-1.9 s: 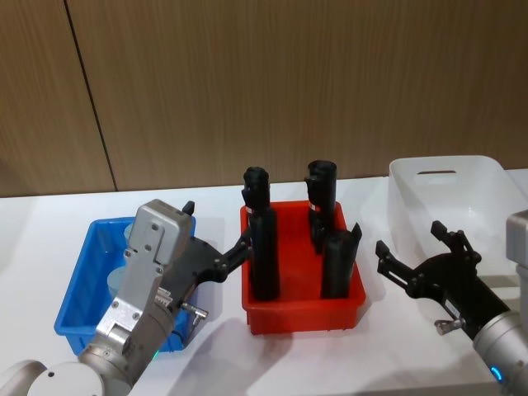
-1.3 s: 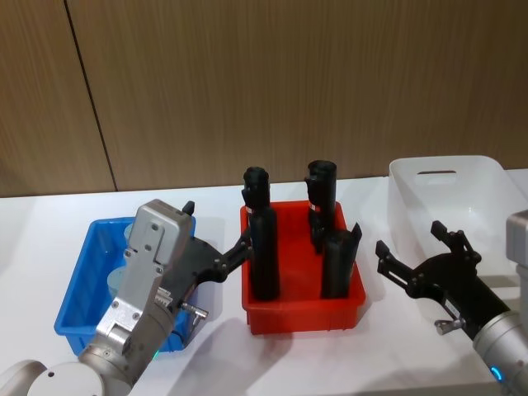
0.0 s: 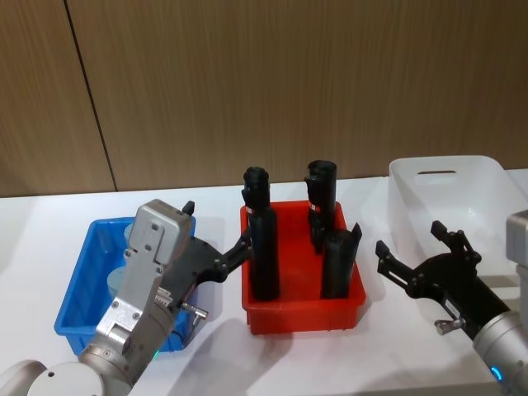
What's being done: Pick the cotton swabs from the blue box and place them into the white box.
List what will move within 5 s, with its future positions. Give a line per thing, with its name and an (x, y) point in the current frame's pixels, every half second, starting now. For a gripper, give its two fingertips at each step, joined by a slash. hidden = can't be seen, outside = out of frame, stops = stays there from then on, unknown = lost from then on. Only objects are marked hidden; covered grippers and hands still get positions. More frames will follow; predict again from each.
robot's left gripper: (190, 210)/(244, 235) (190, 211)/(244, 235) (185, 211)/(239, 234) (164, 223)/(219, 241) (147, 238)/(200, 248) (118, 249)/(171, 252) (87, 266)/(139, 264) (75, 269)/(126, 266) (91, 263)/(139, 264) (114, 268)/(160, 270) (111, 272)/(157, 275)

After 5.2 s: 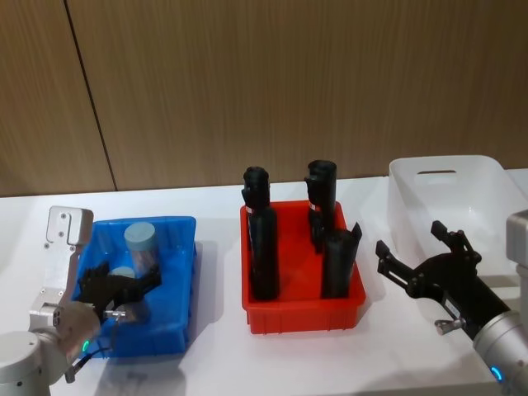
cotton swab jar with blue lid: (129, 295) (132, 294) (133, 294) (131, 294) (131, 292) (135, 274) (165, 230) (200, 191) (237, 170) (265, 168) (286, 171)
robot's left gripper: (107, 271)/(153, 274) (99, 264)/(147, 268) (99, 266)/(147, 269) (105, 274)/(152, 276) (112, 277)/(148, 278) (112, 259)/(144, 262) (138, 213)/(170, 220) (182, 168)/(214, 179) (221, 141)/(251, 155) (255, 142)/(282, 157) (290, 145)/(314, 160)

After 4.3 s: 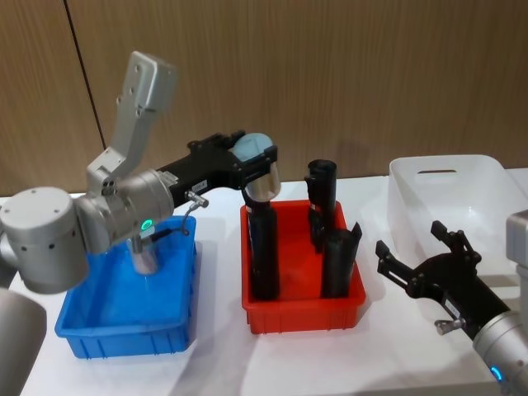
cotton swab jar with blue lid: (257, 167) (277, 170) (298, 173) (315, 176) (316, 176) (317, 176) (317, 176) (317, 176) (316, 176) (315, 176) (314, 184)
robot's left gripper: (241, 141)/(269, 155) (278, 144)/(303, 159) (298, 146)/(322, 161) (304, 146)/(327, 161) (305, 146)/(328, 161) stops
robot's right gripper: (379, 244)/(432, 224) (379, 244)/(432, 224) (379, 244)/(432, 224) (372, 244)/(423, 223) (352, 226)/(400, 205) (334, 210)/(377, 189) (320, 202)/(361, 182) (309, 198)/(350, 177) (298, 194)/(338, 173) (296, 190)/(323, 174) (293, 187)/(319, 173)

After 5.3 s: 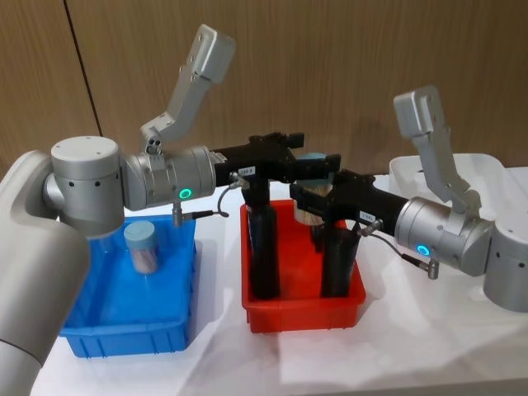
cotton swab jar with blue lid: (314, 189) (331, 183) (373, 171) (426, 166) (462, 177) (477, 202) (492, 253) (500, 272) stops
robot's right gripper: (292, 187)/(318, 172) (301, 183)/(328, 168) (347, 168)/(375, 157) (407, 156)/(437, 147) (441, 171)/(472, 164) (456, 188)/(485, 184) (452, 198)/(489, 194) (450, 200)/(493, 196) (452, 192)/(496, 186) (453, 173)/(499, 165) (455, 155)/(504, 146)

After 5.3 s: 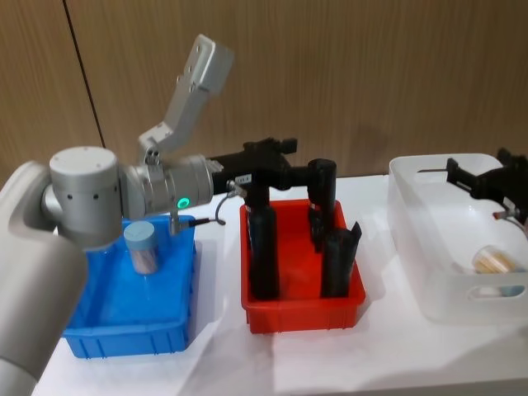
robot's left gripper: (294, 148)/(329, 170) (267, 167)/(306, 192) (241, 182)/(284, 209) (218, 196)/(265, 222) (195, 208)/(248, 233) (190, 210)/(244, 235) stops
robot's right gripper: (450, 161)/(499, 151) (427, 187)/(477, 173) (403, 214)/(454, 198) (382, 240)/(435, 221) (379, 244)/(432, 224) (379, 244)/(433, 224) (379, 244)/(432, 225) (370, 247)/(420, 226) (350, 245)/(394, 225) (329, 250)/(368, 229) (320, 252)/(358, 230)

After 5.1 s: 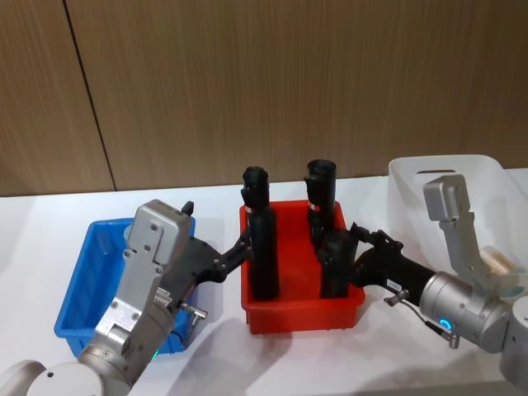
black garbage bag roll: (338, 263) (338, 260) (337, 257) (337, 253) (345, 211) (379, 174) (418, 163) (450, 168) (453, 220) (451, 232) (461, 237)
robot's right gripper: (319, 252)/(357, 230) (316, 248)/(353, 227) (319, 241)/(340, 228) (319, 224)/(338, 213) (328, 176)/(349, 165) (365, 134)/(388, 123) (415, 118)/(441, 108) (438, 130)/(463, 122) (441, 142)/(478, 130) (442, 145)/(490, 130) (444, 145)/(492, 130)

